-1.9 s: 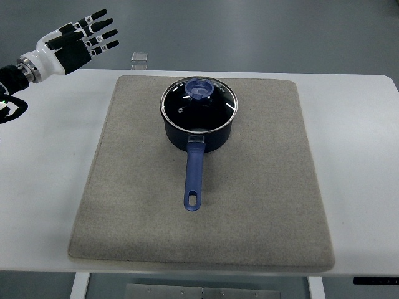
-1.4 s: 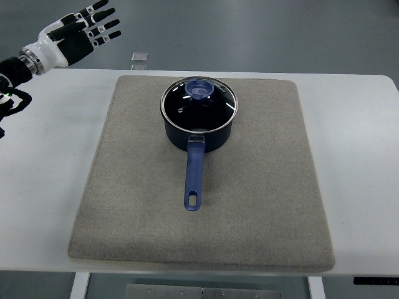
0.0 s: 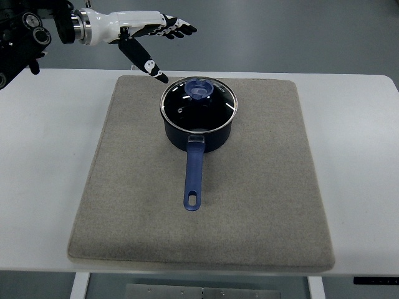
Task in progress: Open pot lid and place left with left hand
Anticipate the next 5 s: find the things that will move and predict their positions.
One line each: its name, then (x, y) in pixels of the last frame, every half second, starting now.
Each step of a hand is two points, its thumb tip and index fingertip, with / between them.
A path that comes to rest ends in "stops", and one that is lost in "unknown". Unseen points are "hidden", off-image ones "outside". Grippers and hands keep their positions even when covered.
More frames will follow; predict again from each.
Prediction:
glass pot lid with blue knob: (199, 104) (199, 104) (199, 104) (199, 104) (199, 104) (199, 104) (198, 104) (200, 103) (203, 95) (174, 92) (137, 90)
left robot hand: (167, 82)/(196, 30) (176, 90)/(210, 47) (184, 98)/(223, 65) (188, 101)/(226, 75) (188, 101)/(221, 80) (188, 101)/(217, 85) (188, 101)/(214, 86) (189, 100)/(214, 84) (191, 91)/(217, 75) (163, 89)/(187, 73) (128, 89)/(148, 72)

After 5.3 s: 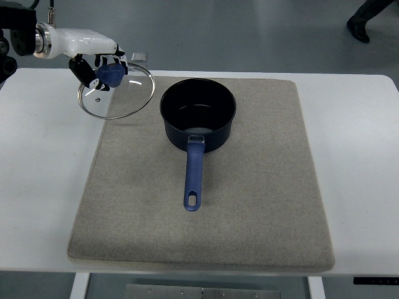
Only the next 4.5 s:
glass pot lid with blue knob: (116, 90) (121, 107) (125, 121) stops
left robot hand: (107, 89)/(126, 72) (113, 106)/(131, 90) (119, 117)/(135, 98) (125, 99)/(136, 65) (131, 82)/(137, 32) (122, 57)/(116, 23) (106, 54)/(105, 32) (103, 54)/(104, 34) (107, 48)/(108, 30) (110, 48)/(112, 32)

